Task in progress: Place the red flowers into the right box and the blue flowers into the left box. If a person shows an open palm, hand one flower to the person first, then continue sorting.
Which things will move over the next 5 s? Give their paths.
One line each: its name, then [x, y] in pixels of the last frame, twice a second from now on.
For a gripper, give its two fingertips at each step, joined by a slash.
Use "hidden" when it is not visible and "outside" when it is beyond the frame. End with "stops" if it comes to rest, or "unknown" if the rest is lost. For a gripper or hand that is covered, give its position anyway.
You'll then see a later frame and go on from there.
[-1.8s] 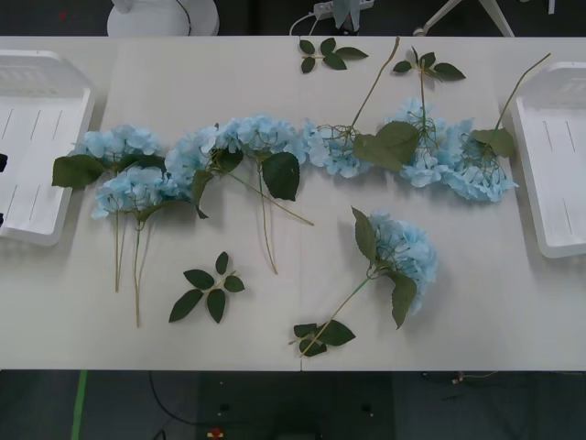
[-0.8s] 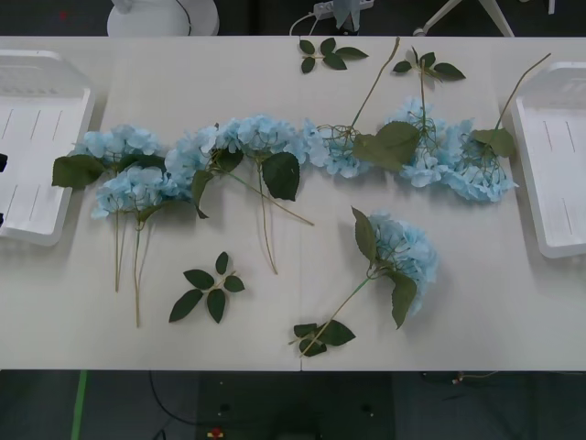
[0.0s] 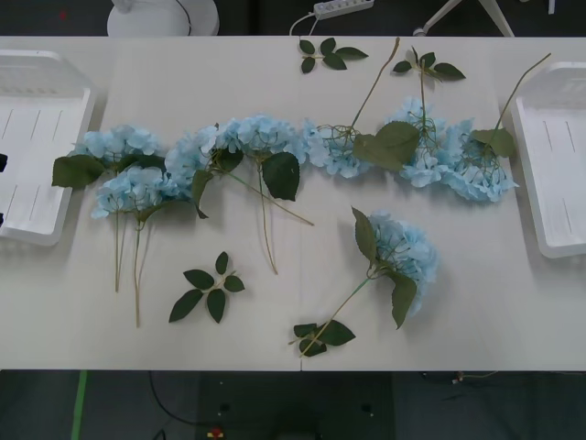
robot's left gripper: [3, 217]/[6, 169] [3, 218]/[6, 168] [2, 228]/[7, 160] [2, 228]/[7, 160] [2, 228]/[7, 160] [2, 228]/[7, 160] [2, 228]/[7, 160] [2, 228]/[7, 160] [21, 203]/[20, 176] [96, 170]/[57, 163] [99, 190]/[51, 186]
robot's right gripper: outside outside outside outside outside outside outside outside [569, 210]/[571, 145] [550, 143]/[561, 113] [550, 94]/[573, 98]

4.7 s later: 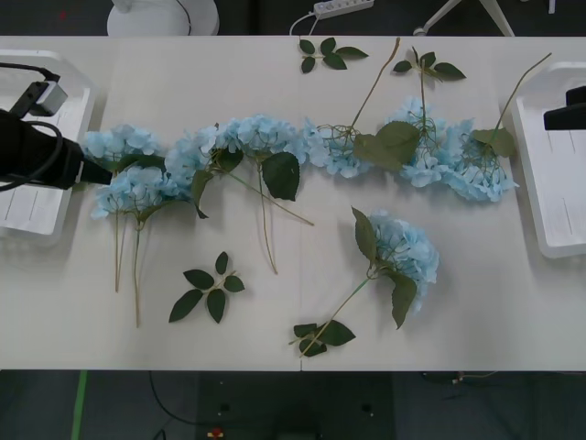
blue hydrangea flower: [112, 170] [112, 170] [112, 170] [112, 170] [113, 167] [115, 162] [117, 157] [98, 108] [89, 73] [109, 91] [133, 134]
blue hydrangea flower: [140, 207] [140, 207] [140, 207] [140, 207] [140, 205] [140, 201] [140, 197] [110, 158] [99, 134] [113, 149] [127, 169]
blue hydrangea flower: [483, 153] [483, 153] [483, 153] [483, 153] [483, 153] [482, 153] [481, 152] [476, 154] [470, 159] [471, 160] [492, 141]
robot's left gripper: [106, 177]/[60, 173] [97, 191]/[49, 186] [113, 215]/[67, 204] [132, 226]/[88, 218] [136, 224]/[92, 218] [126, 215]/[115, 213] [115, 205]/[114, 205] [58, 132]/[57, 131] [60, 119]/[60, 119] [96, 133]/[81, 129] [96, 126]/[43, 105]
robot's right gripper: [547, 120]/[566, 100] [555, 78]/[576, 100] outside/[564, 103] outside/[552, 111] [541, 95]/[506, 142] [511, 108]/[476, 150] [502, 115]/[466, 154] [479, 125]/[453, 151] [461, 136]/[460, 137] [448, 149]/[447, 150] [482, 142]/[482, 144]

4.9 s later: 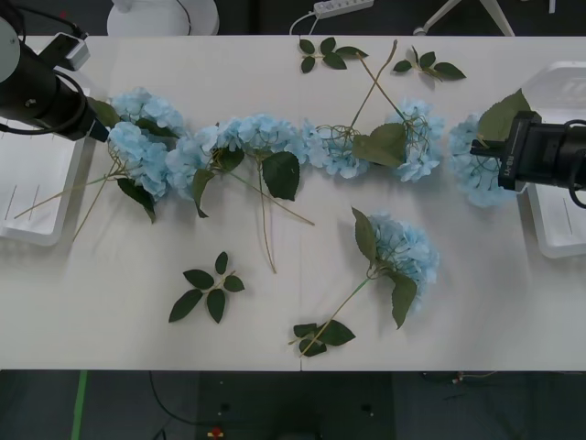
blue hydrangea flower: [133, 134] [133, 134] [138, 137] [142, 140] [137, 140] [138, 138] [151, 125] [148, 112] [135, 115] [121, 118] [114, 119]
blue hydrangea flower: [127, 169] [127, 169] [138, 179] [146, 188] [139, 188] [138, 185] [156, 178] [153, 171] [137, 175] [122, 179] [115, 181]
blue hydrangea flower: [490, 151] [500, 101] [476, 55] [426, 22] [344, 16] [261, 21] [200, 28] [170, 38] [168, 38] stops
robot's left gripper: [100, 133]/[49, 115] [103, 135]/[54, 116] [128, 151]/[85, 125] [155, 169]/[115, 143] [135, 170]/[113, 160] [123, 165]/[122, 164] [142, 152]/[140, 151] [132, 142]/[131, 143] [123, 137]/[82, 148] [115, 126]/[67, 137] [100, 89]/[53, 103]
robot's right gripper: [475, 146]/[475, 147] [491, 127]/[491, 128] [480, 68]/[480, 68] [425, 64]/[425, 63] [352, 31]/[352, 30] [269, 47]/[269, 46] [209, 49]/[209, 48] [186, 59]/[187, 58] stops

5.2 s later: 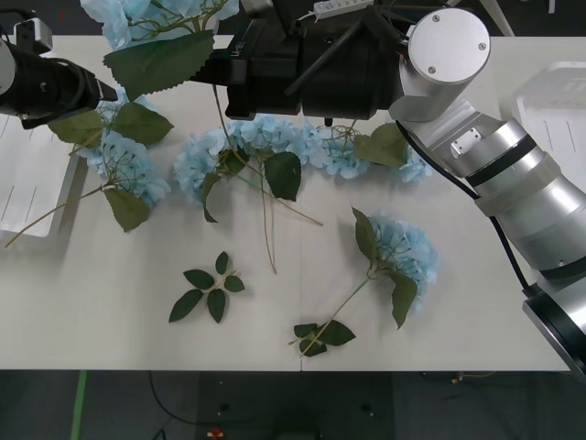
blue hydrangea flower: [115, 181] [115, 181] [115, 181] [115, 181] [115, 181] [115, 181] [115, 181] [115, 181] [109, 182] [97, 194] [97, 194]
blue hydrangea flower: [165, 39] [164, 40] [164, 40] [164, 41] [164, 41] [165, 40] [146, 34] [37, 26] hidden [2, 75] [9, 89]
robot's left gripper: [111, 94]/[65, 109] [115, 125]/[74, 139] [166, 191]/[136, 194] [250, 158]/[216, 162] [280, 130]/[246, 139] [268, 130]/[258, 133] [261, 129]/[260, 130] [160, 109]/[159, 109] outside outside outside
robot's right gripper: [183, 62]/[184, 61] [183, 62]/[184, 61] [183, 62]/[184, 61] [182, 64]/[183, 63] [183, 65]/[184, 64] [184, 62]/[185, 61] [183, 66]/[189, 59] [173, 77]/[199, 46] [189, 51]/[215, 40] outside/[306, 27] outside/[366, 30]

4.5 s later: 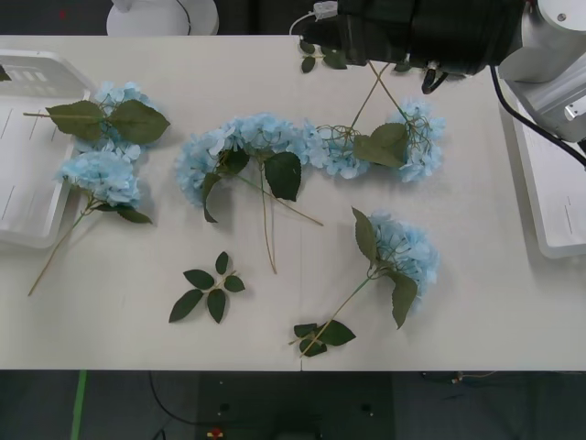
blue hydrangea flower: [97, 194] [97, 194] [97, 194] [97, 194] [97, 194] [98, 194] [104, 194] [116, 194] [123, 194] hidden [7, 173]
blue hydrangea flower: [2, 75] [9, 89] [16, 102] [22, 113] stops
blue hydrangea flower: [408, 137] [408, 137] [408, 137] [408, 137] [408, 137] [408, 138] [412, 140] [446, 118] [453, 84] [422, 31] [359, 15]
blue hydrangea flower: [349, 141] [349, 142] [350, 142] [350, 143] [350, 143] [350, 143] [349, 145] [347, 154] [344, 165] [338, 178] [336, 183]
robot's left gripper: outside outside [28, 136]/outside [83, 210]/[38, 199] [120, 223]/[80, 203] [125, 232]/[86, 212] [123, 237]/[95, 221] [111, 227]/[110, 227] [95, 197]/[94, 197] outside outside
robot's right gripper: outside/[306, 27] outside/[366, 30] [403, 41]/[391, 91] [441, 71]/[433, 116] [416, 93]/[407, 133] [390, 102]/[381, 139] [379, 123]/[379, 123] [392, 134]/[391, 134] [472, 102]/[473, 102] [433, 38]/[433, 39] [339, 10]/[339, 10]

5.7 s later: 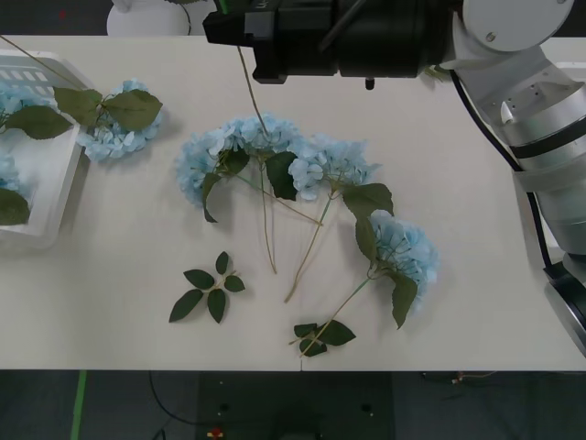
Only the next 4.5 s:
blue hydrangea flower: [215, 5] [120, 15] [124, 17] [124, 17] [125, 16] [128, 16] [131, 19] [134, 22] [138, 21] [141, 19]
robot's left gripper: outside outside [8, 82]/outside [75, 118]/[26, 119] [190, 168]/[156, 176] [263, 166]/[222, 163] [266, 136]/[222, 136] [251, 122]/[216, 128] [227, 114]/[226, 114] [220, 111]/[219, 111]
robot's right gripper: [209, 25]/[209, 24] [153, 53]/[154, 52] [155, 55]/[155, 55] [156, 56]/[157, 55] [153, 51]/[153, 50] [155, 61]/[156, 61] [158, 63]/[158, 62] [162, 63]/[162, 63] [164, 64]/[165, 63] [158, 70]/[172, 56]

